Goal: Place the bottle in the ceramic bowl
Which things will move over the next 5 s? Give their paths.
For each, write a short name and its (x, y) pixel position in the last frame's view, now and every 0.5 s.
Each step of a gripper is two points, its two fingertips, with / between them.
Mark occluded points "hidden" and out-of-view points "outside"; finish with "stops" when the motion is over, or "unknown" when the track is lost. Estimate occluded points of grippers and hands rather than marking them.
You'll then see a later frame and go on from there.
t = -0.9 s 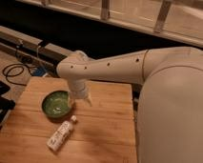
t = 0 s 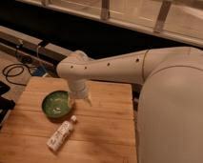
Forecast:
white labeled plastic bottle: (61, 135) (61, 135) (61, 135) (61, 135) (61, 135) (61, 135) (60, 135) (58, 137) (60, 139) (62, 133) (61, 120)
robot's right gripper: (72, 108)/(91, 106) (72, 108)/(91, 106) (72, 108)/(91, 106) (69, 110)/(88, 108) (55, 123)/(75, 119) (55, 123)/(75, 120) (56, 127)/(74, 124) (54, 134)/(72, 131) (59, 135)/(67, 133) (65, 130)/(67, 129) (69, 113)/(71, 113)

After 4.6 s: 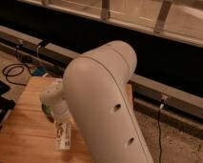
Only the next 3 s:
white labeled plastic bottle: (63, 132) (61, 117) (59, 102) (56, 97) (52, 97) stops
robot's right gripper: (66, 128)/(68, 127) (69, 107)/(70, 107) (59, 93)/(61, 93) (56, 91)/(57, 91) (49, 91)/(50, 91) (43, 93)/(55, 90) (39, 93)/(59, 89)

